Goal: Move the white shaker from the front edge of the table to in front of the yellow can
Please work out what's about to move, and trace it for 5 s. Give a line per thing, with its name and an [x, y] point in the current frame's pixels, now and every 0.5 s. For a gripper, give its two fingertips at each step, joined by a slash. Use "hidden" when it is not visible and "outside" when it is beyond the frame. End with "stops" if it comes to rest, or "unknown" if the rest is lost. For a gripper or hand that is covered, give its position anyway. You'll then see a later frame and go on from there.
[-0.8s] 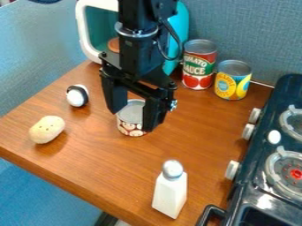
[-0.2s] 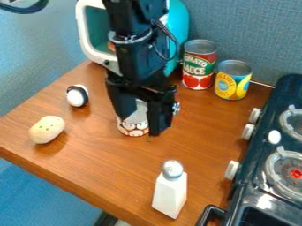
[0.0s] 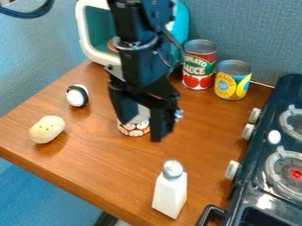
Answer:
white salt shaker: [170, 191] [170, 191] [172, 192] [176, 196] [190, 166] [207, 128] [216, 106] [215, 110] [213, 113] stops
black robot gripper: [128, 121]/[157, 140] [143, 144]/[172, 168] [155, 163]/[184, 190] [164, 176]/[188, 200] [178, 149]/[201, 168] [194, 113]/[215, 126] [204, 92]/[224, 102] [204, 96]/[223, 105] [204, 100]/[223, 108] [202, 105]/[226, 114] [198, 110]/[232, 122]

